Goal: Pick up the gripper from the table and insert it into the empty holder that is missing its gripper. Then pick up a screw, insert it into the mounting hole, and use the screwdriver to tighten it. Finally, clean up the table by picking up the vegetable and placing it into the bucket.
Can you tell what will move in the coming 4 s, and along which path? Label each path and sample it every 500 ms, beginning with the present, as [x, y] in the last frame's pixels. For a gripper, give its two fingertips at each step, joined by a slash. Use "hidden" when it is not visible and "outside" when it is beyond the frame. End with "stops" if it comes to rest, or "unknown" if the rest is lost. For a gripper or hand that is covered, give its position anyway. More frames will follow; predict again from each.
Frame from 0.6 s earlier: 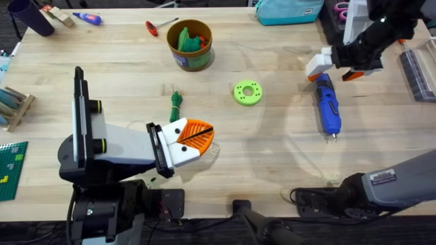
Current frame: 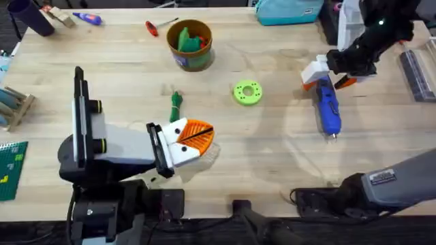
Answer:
right gripper: [304, 89]/[336, 88] [305, 91]/[338, 90] [306, 93]/[340, 91] [305, 96]/[340, 94] [302, 100]/[336, 97] [301, 100]/[336, 97] [301, 99]/[336, 96] [304, 95]/[339, 92] [307, 93]/[341, 90]

